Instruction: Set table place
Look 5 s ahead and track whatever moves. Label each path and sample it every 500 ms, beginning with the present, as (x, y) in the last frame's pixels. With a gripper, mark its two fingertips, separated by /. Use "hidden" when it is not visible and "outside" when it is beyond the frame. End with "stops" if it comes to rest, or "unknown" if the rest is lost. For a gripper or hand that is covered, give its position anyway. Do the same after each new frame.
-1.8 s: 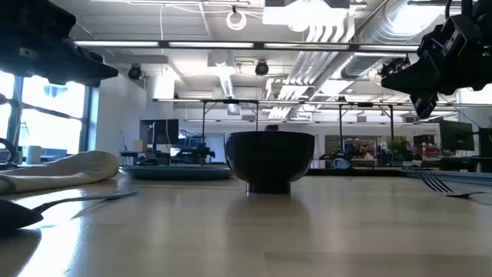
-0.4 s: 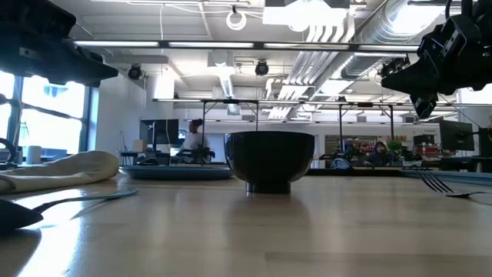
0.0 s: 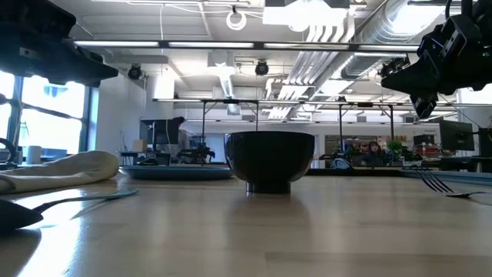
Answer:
black bowl: (270, 160) (270, 160) (270, 160) (270, 160) (270, 160) (270, 160) (270, 160) (270, 160) (270, 150) (272, 126) (273, 101)
robot's left gripper: (114, 60)/(114, 60) (114, 60)/(114, 60) (117, 63)/(117, 63) (128, 35)/(128, 35) (141, 28)/(141, 28) (135, 30)/(135, 30) (136, 37)/(135, 36) (136, 38)/(135, 37) (136, 38)/(135, 37) (173, 55)/(169, 55) (206, 25)/(200, 28)
robot's right gripper: (384, 83)/(384, 83) (384, 83)/(384, 83) (384, 83)/(384, 83) (374, 54)/(374, 55) (328, 84)/(328, 84) (301, 114)/(304, 117) (291, 135)/(296, 139) (284, 153)/(290, 157) (288, 162)/(288, 163) (272, 127)/(272, 127) (282, 97)/(282, 97)

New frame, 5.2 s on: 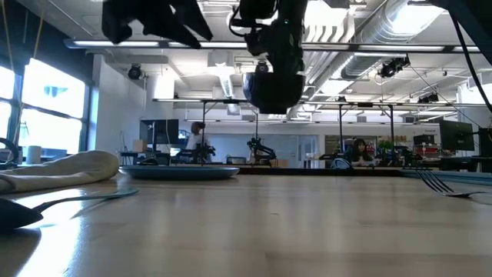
black bowl: (274, 92) (258, 90) (256, 86) (251, 82) (246, 81) (241, 80) (232, 84) (211, 110) (189, 136) (179, 150) (177, 154)
robot's left gripper: (213, 26)/(203, 34) (246, 36)/(233, 49) (238, 53)/(224, 63) (236, 54)/(223, 64) (227, 62)/(225, 63) (221, 64)/(221, 64) (212, 70)/(212, 70) (178, 96)/(178, 96) (184, 118)/(184, 118) (162, 146)/(162, 146) (161, 146)/(161, 146)
robot's right gripper: (278, 95)/(278, 95) (264, 92)/(264, 92) (261, 88)/(261, 88) (257, 85)/(257, 85) (251, 83)/(251, 83) (249, 79)/(251, 81) (258, 33)/(262, 38) (292, 20)/(297, 23) outside (315, 11)/(323, 13) (371, 70)/(383, 70)

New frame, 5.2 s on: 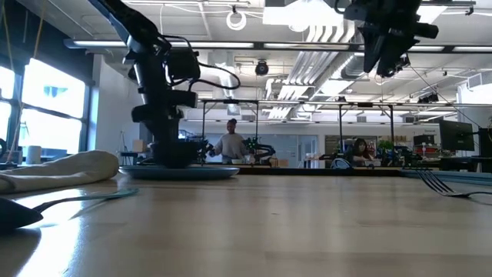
robot's left gripper: (169, 144)/(169, 144) (174, 143)/(174, 143) (173, 148)/(173, 148) (183, 136)/(182, 136) (184, 97)/(182, 97) (136, 64)/(136, 64) (141, 79)/(142, 80) (136, 130)/(136, 130) (142, 146)/(142, 146) (139, 151)/(139, 151) (141, 157)/(141, 157)
robot's right gripper: (367, 73)/(379, 76) (365, 74)/(376, 75) (358, 71)/(369, 74) (358, 71)/(369, 74) (328, 62)/(337, 68) (258, 109)/(261, 113) (240, 120)/(240, 120) (267, 39)/(267, 39) (298, 20)/(298, 20) (301, 22)/(301, 22) (302, 23)/(302, 23)

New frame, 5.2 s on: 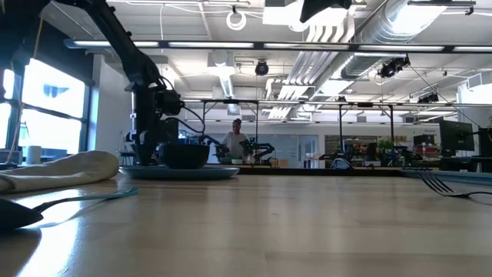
black bowl: (184, 156) (202, 156) (227, 156) (253, 156) (261, 156) (270, 156) (274, 156) (274, 156) (273, 156) (268, 156) (257, 155)
blue plate: (179, 172) (196, 174) (222, 176) (248, 177) (257, 178) (265, 178) (270, 178) (269, 178) (269, 178) (263, 179) (250, 181)
robot's left gripper: (139, 164)/(139, 164) (149, 166)/(149, 166) (174, 167)/(174, 167) (192, 167)/(192, 167) (184, 153)/(184, 153) (164, 111)/(164, 111) (164, 107)/(164, 107) stops
robot's right gripper: (301, 21)/(301, 21) (301, 20)/(301, 20) (302, 21)/(302, 21) (304, 23)/(304, 23) (314, 38)/(314, 38) (301, 115)/(301, 115) (284, 158)/(284, 158) (283, 166)/(283, 166) (287, 179)/(287, 179) (284, 181)/(284, 181) (285, 183)/(285, 183)

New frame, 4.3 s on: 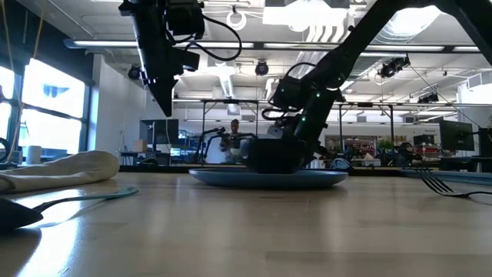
black bowl: (273, 156) (261, 155) (252, 155) (252, 155) (252, 155) (255, 155) (258, 155) (261, 155) stops
blue plate: (268, 178) (255, 180) (245, 182) (245, 182) (245, 182) (250, 182) (255, 182) (259, 182) (263, 182) stops
robot's left gripper: (166, 107)/(166, 107) (165, 107)/(165, 107) (161, 114)/(161, 114) (164, 144)/(164, 144) (161, 165)/(161, 165) (175, 162)/(175, 162) (182, 159)/(182, 159) (187, 159)/(187, 159) (190, 157)/(190, 157) (178, 124)/(178, 124) (171, 100)/(171, 100)
robot's right gripper: (287, 179)/(287, 179) (285, 184)/(285, 184) (285, 153)/(285, 153) (280, 132)/(280, 132) (285, 130)/(285, 130) (287, 110)/(287, 110) (295, 93)/(295, 93) (306, 80)/(306, 80) (317, 86)/(317, 86) (389, 93)/(389, 93) (467, 66)/(467, 66)

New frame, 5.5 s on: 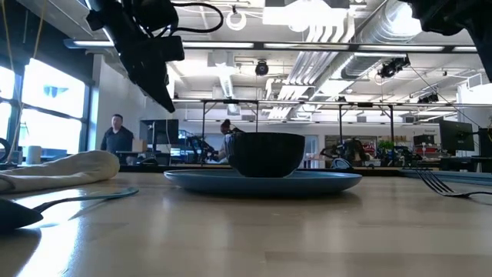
metal fork: (464, 191) (464, 191) (464, 191) (464, 191) (472, 192) (452, 187) (425, 181) (402, 178) (397, 185) stops
robot's right gripper: outside (490, 102)/outside outside (483, 200)/outside outside (448, 154)/(448, 154) (393, 139)/(393, 139) (386, 178)/(386, 178) (380, 184)/(380, 184) stops

